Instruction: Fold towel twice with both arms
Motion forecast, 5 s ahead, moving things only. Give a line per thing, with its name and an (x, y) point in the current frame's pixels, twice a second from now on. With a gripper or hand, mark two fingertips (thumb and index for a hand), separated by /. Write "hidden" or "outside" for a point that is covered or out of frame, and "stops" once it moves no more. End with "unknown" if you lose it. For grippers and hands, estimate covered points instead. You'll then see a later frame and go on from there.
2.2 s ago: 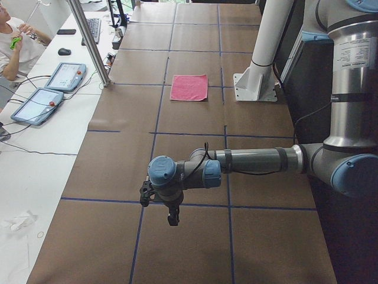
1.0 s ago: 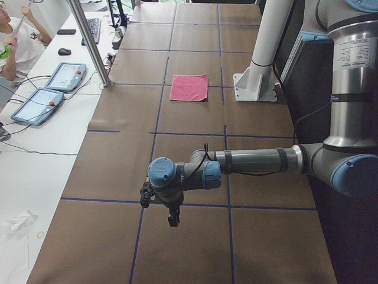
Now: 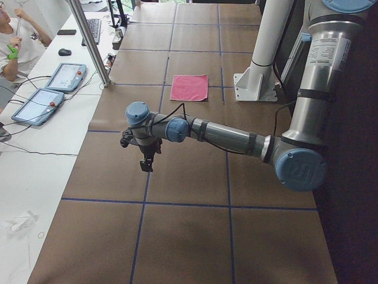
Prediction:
hand on the left: (18, 38)/(21, 40) (16, 37)/(20, 38) (13, 35)/(17, 36) (10, 33)/(13, 34) (7, 33)/(11, 35) (4, 33)/(8, 36) (6, 31)/(10, 33) (9, 28)/(13, 29) (8, 30)/(13, 31) (8, 35)/(13, 37) (9, 52)/(14, 54)
hand on the right: (18, 14)/(15, 11) (32, 14)/(32, 10) (41, 14)/(43, 10) (41, 15)/(44, 11) (37, 19)/(38, 16) (33, 22)/(32, 21) (30, 24)/(28, 24) (29, 26)/(26, 26) (31, 27)/(28, 28) stops
robot's left gripper: (151, 170)/(159, 153) (156, 133)/(162, 120) (177, 115)/(176, 103) (196, 104)/(192, 93) (205, 103)/(201, 94) (206, 103)/(203, 97) (205, 101)/(204, 99) (205, 99)/(205, 99) stops
robot's right gripper: (190, 1)/outside (184, 1)/outside (179, 8)/(180, 5) (178, 17)/(180, 14) (179, 24)/(181, 21) (181, 27)/(183, 24) (182, 29)/(184, 26) (184, 35)/(186, 32) (189, 52)/(193, 48) (196, 69)/(200, 63) (200, 74)/(204, 69)

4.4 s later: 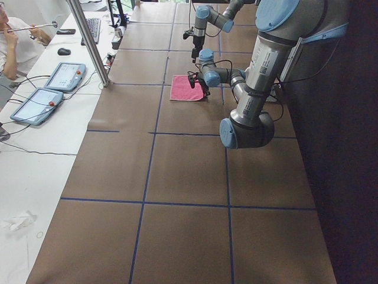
pink and grey towel: (188, 88) (188, 88) (188, 88) (188, 88) (188, 88) (188, 88) (186, 87) (184, 86) (182, 86) stops
hand on the left: (7, 31)/(12, 33) (9, 47)/(13, 49) (11, 64)/(14, 66) (12, 76)/(15, 78) stops
hand on the right: (32, 28)/(30, 30) (32, 28)/(29, 28) (32, 27)/(29, 26) (32, 24)/(29, 22) (29, 19)/(28, 15) (26, 14)/(28, 9) (27, 15)/(27, 10) (28, 16)/(26, 12) (30, 18)/(28, 12) stops
robot's left gripper: (205, 97)/(205, 97) (205, 98)/(205, 97) (205, 97)/(205, 97) (205, 97)/(205, 97) (205, 97)/(205, 97) (205, 97)/(205, 97) (201, 94)/(201, 94) (195, 91)/(195, 91) (188, 91)/(188, 91) (182, 93)/(182, 93) (179, 92)/(179, 92)
robot's right gripper: (194, 65)/(199, 60) (200, 73)/(204, 68) (202, 77)/(205, 72) (203, 78)/(206, 74) (204, 77)/(205, 76) (205, 76)/(205, 76) (201, 75)/(201, 74) (193, 70)/(193, 70) (187, 75)/(187, 75) (179, 72)/(179, 72) (172, 75)/(172, 75)

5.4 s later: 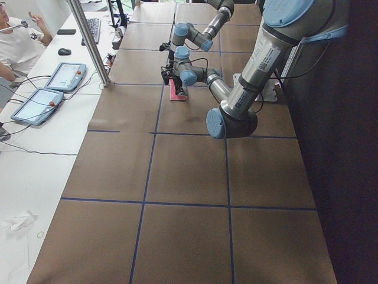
robot's left gripper: (177, 94)/(176, 94) (175, 97)/(173, 93) (174, 98)/(169, 87) (181, 97)/(174, 88) (185, 97)/(177, 90) (188, 97)/(180, 92) (191, 97)/(184, 92) (190, 99)/(184, 94) (188, 99)/(184, 96) (186, 96)/(186, 96) (186, 82)/(185, 82)
robot's right gripper: (168, 75)/(168, 75) (167, 75)/(169, 74) (166, 73)/(172, 68) (167, 65)/(173, 61) (167, 63)/(173, 59) (167, 62)/(174, 58) (168, 62)/(174, 58) (168, 62)/(174, 58) (168, 62)/(174, 58) (169, 62)/(175, 58) (174, 57)/(180, 54)

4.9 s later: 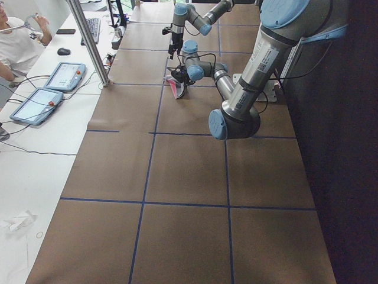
pink and grey towel: (177, 85) (175, 80) (174, 76) (173, 74) (173, 75) (172, 75) hidden hidden hidden (172, 75) (172, 75)
robot's left gripper: (186, 86)/(186, 86) (182, 73)/(182, 72) (174, 65)/(174, 65) (167, 64)/(167, 64) (164, 67)/(163, 66) (166, 68)/(160, 61) (170, 67)/(162, 58) (176, 83)/(170, 72) (167, 116)/(165, 102) (159, 169)/(160, 151) (162, 210)/(165, 189)
robot's right gripper: (172, 59)/(178, 55) (180, 51)/(185, 48) (184, 47)/(188, 42) (185, 45)/(189, 41) (185, 45)/(189, 41) (185, 45)/(189, 41) (182, 39)/(186, 35) (182, 28)/(184, 23) (186, 11)/(186, 6) (190, 6)/(190, 1) (194, 2)/outside

